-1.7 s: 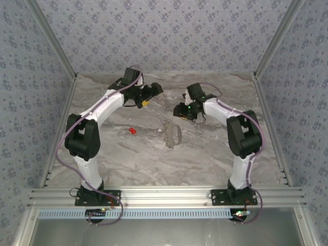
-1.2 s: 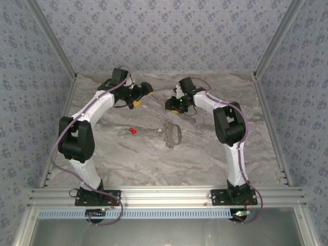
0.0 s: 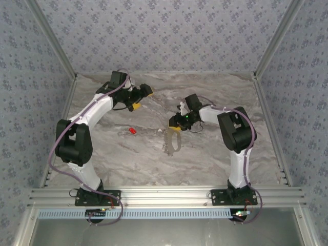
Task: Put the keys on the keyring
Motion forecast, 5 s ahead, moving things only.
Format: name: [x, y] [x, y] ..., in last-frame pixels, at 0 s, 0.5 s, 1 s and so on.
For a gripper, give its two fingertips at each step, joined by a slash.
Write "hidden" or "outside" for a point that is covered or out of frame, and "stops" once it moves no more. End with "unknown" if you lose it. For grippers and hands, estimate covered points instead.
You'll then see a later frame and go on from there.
metal key holder plate with rings: [172, 141] [171, 143] [170, 144] [168, 145] [163, 141] stops
robot's left gripper: [141, 105]/[152, 94] [142, 100]/[153, 89] [142, 98]/[153, 87] [143, 96]/[153, 86] [142, 95]/[152, 84] [139, 95]/[150, 84] stops
robot's right gripper: [169, 126]/[173, 128] [174, 127]/[179, 130] [177, 144]/[183, 146] [172, 152]/[177, 154] [157, 138]/[161, 140] [167, 115]/[172, 116] [167, 128]/[171, 127] [169, 128]/[173, 126] [167, 130]/[171, 128] [166, 128]/[170, 126] [163, 128]/[167, 126]

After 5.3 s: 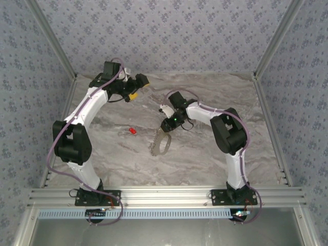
metal key holder plate with rings: [160, 142] [159, 141] [161, 134] [169, 115] [177, 97] [177, 82] [168, 75] [167, 73] [170, 73] [177, 78] [179, 79]
robot's left gripper: [138, 95]/[148, 84] [138, 95]/[148, 84] [138, 95]/[148, 84] [140, 88]/[150, 77] [152, 67]/[157, 61] [165, 62]/[167, 60] [170, 56]/[171, 55] [172, 53]/[173, 52] [174, 52]/[174, 52] [176, 55]/[176, 55] [167, 68]/[167, 68]
robot's right gripper: [163, 130]/[167, 128] [163, 130]/[166, 128] [164, 129]/[164, 129] [169, 112]/[169, 112] [175, 88]/[176, 88] [178, 65]/[179, 65] [177, 57]/[177, 57] [177, 54]/[177, 54] [177, 52]/[177, 52] [179, 53]/[180, 54] [208, 58]/[211, 63]

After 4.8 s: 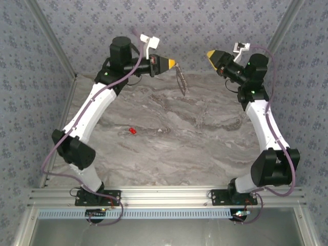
metal key holder plate with rings: [181, 80] [175, 77] [173, 77] [172, 78] [171, 79] [170, 80] [170, 80] [170, 81] [169, 79] stops
robot's left gripper: [174, 62]/[174, 62] [165, 60]/[165, 60] [166, 55]/[166, 55] [167, 57]/[167, 57] [168, 60]/[168, 60] [166, 61]/[166, 61] [169, 62]/[169, 62] [169, 61]/[169, 61] [169, 59]/[169, 59] stops
robot's right gripper: [207, 53]/[209, 58] [201, 67]/[211, 73] [195, 68]/[202, 72] [194, 64]/[199, 67] [190, 56]/[195, 58] [177, 57]/[180, 57] [172, 61]/[173, 61] [172, 59]/[172, 59] [175, 57]/[175, 57] [177, 53]/[177, 53] [176, 53]/[176, 53]

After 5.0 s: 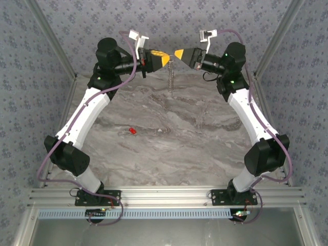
metal key holder plate with rings: [171, 78] [171, 78] [171, 78] [171, 78] [171, 78] [171, 78] [172, 78] [173, 78] [178, 73] [188, 63] [191, 54]
robot's left gripper: [169, 57]/[169, 57] [169, 58]/[169, 58] [169, 57]/[169, 57] [170, 57]/[170, 57] [170, 56]/[170, 56] [171, 57]/[171, 57] [171, 57]/[171, 57] [166, 48]/[171, 56] [143, 37]/[158, 47] [143, 43]/[158, 41] [158, 41]/[168, 34]
robot's right gripper: [176, 53]/[176, 53] [176, 52]/[176, 53] [174, 55]/[174, 55] [181, 52]/[181, 52] [175, 56]/[175, 57] [174, 55]/[174, 55] [174, 56]/[174, 56] [177, 54]/[177, 54] [179, 51]/[179, 51] [190, 43]/[190, 43] [197, 28]/[197, 28]

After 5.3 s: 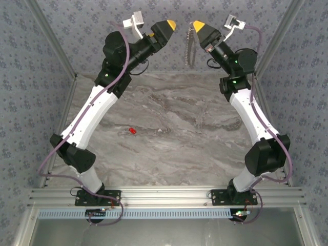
metal key holder plate with rings: [191, 49] [185, 50] [181, 54] [183, 54] [183, 55] [180, 55] [178, 55] [178, 55] stops
robot's left gripper: [166, 32]/[173, 24] [174, 31]/[177, 27] [178, 32]/[180, 30] [179, 33]/[181, 31] [178, 36]/[180, 34] [177, 38]/[179, 36] [174, 35]/[177, 32] stops
robot's right gripper: [196, 23]/[196, 23] [190, 26]/[190, 26] [188, 29]/[187, 29] [186, 29]/[186, 29] [186, 29]/[186, 30] [184, 30]/[184, 30] [183, 30]/[183, 31] [181, 31]/[181, 31] stops

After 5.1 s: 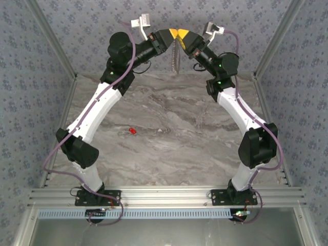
metal key holder plate with rings: [176, 56] [176, 57] [178, 71] [181, 79] [178, 86] [178, 87] [180, 81] [183, 72] [183, 64] [190, 57] [190, 52]
robot's left gripper: [175, 33]/[176, 32] [175, 34]/[175, 34] [177, 52]/[177, 52] [179, 57]/[179, 57] [180, 65]/[180, 65] [181, 65]/[181, 65] [181, 65]/[181, 65] [178, 54]/[182, 57] [185, 47]/[190, 47] [183, 38]/[189, 38] [174, 27]/[180, 28]
robot's right gripper: [179, 31]/[179, 31] [180, 30]/[179, 31] [205, 44]/[203, 47] [200, 58]/[199, 59] [189, 60]/[188, 60] [185, 63]/[184, 63] [183, 63]/[183, 63] [191, 56]/[191, 56] [194, 41]/[194, 41] [195, 36]/[195, 36] [198, 27]/[198, 27]

